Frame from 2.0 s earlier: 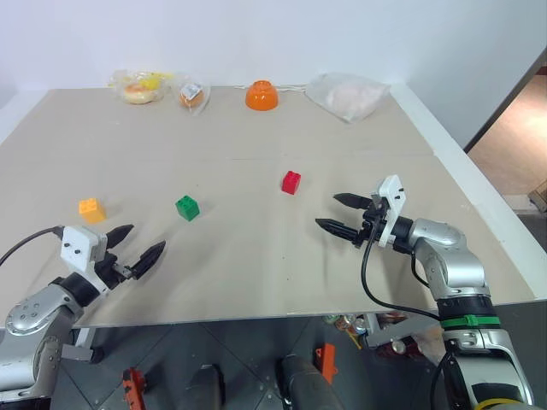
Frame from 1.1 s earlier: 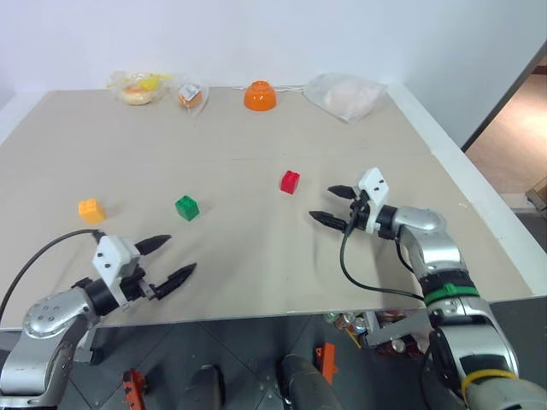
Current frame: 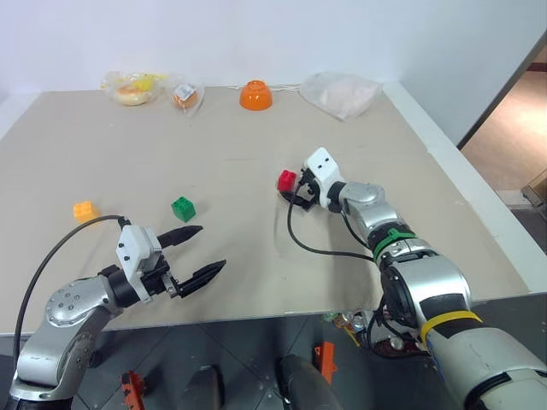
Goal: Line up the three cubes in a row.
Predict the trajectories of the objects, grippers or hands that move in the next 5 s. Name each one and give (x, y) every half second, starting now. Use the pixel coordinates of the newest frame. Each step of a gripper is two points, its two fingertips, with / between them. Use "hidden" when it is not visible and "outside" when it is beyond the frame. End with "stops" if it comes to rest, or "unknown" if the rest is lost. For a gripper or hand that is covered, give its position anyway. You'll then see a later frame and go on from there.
red cube: (289, 182) (289, 182) (283, 182) (273, 213) (279, 236) (292, 232) (294, 232) (288, 238) stops
left gripper: (203, 227)/(227, 260) (202, 228)/(226, 260) (193, 225)/(219, 255) (172, 233)/(195, 263) (163, 242)/(182, 275) (164, 240)/(181, 275) (166, 241)/(183, 277) (165, 247)/(181, 281) (157, 237)/(178, 265) (161, 226)/(184, 248) (165, 212)/(189, 230)
right gripper: (299, 172)/(279, 191) (295, 174)/(272, 195) (291, 178)/(277, 189) (278, 206)/(268, 221) (283, 225)/(276, 244) (296, 221)/(289, 240) (297, 220)/(290, 241) (288, 226)/(284, 249) (297, 218)/(297, 249) (302, 194)/(303, 228) (295, 185)/(293, 220)

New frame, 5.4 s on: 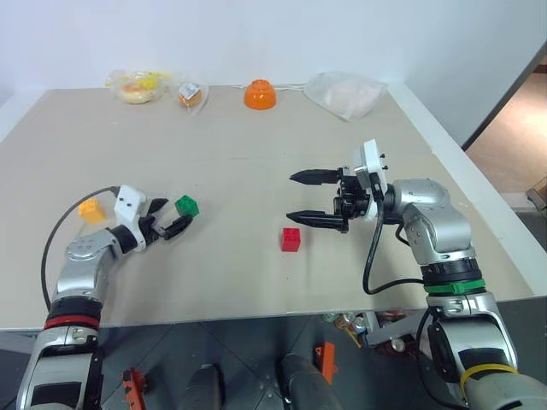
green cube: (185, 208) (192, 211) (207, 222) (227, 231) (248, 239) stops
left gripper: (168, 200)/(192, 216) (183, 206)/(203, 219) (201, 219)/(215, 230) (222, 225)/(234, 240) (244, 231)/(253, 249) (252, 227)/(256, 252) (188, 215)/(197, 243) (136, 219)/(162, 229) (82, 224)/(115, 221) (76, 219)/(111, 217) (84, 212)/(121, 214)
right gripper: (289, 178)/(285, 214) (292, 179)/(288, 216) (301, 192)/(297, 229) (310, 201)/(305, 238) (319, 210)/(313, 248) (318, 207)/(311, 244) (312, 195)/(305, 232) (283, 178)/(277, 217) (265, 176)/(259, 216) stops

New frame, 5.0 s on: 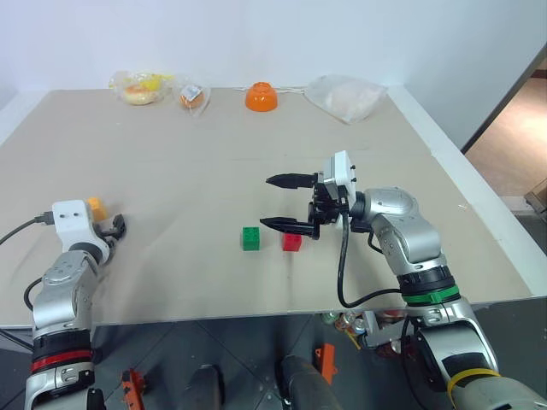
yellow cube: (91, 211) (94, 210) (124, 195) (172, 232) (197, 250) (205, 243) (209, 242) (209, 240) (208, 238) stops
left gripper: (84, 212)/(121, 214) (86, 210)/(111, 210) (115, 196)/(137, 197) (165, 229)/(182, 240) (191, 243)/(203, 262) (200, 236)/(211, 255) (204, 234)/(214, 254) (204, 232)/(214, 252) (204, 230)/(213, 249) (203, 229)/(212, 248) (206, 225)/(208, 256)
right gripper: (266, 180)/(259, 220) (266, 180)/(259, 219) (271, 183)/(265, 222) (279, 187)/(272, 226) (288, 191)/(280, 229) (293, 195)/(285, 234) (298, 195)/(288, 234) (298, 195)/(288, 234) (299, 195)/(289, 234) (298, 193)/(289, 232) (298, 188)/(289, 227)

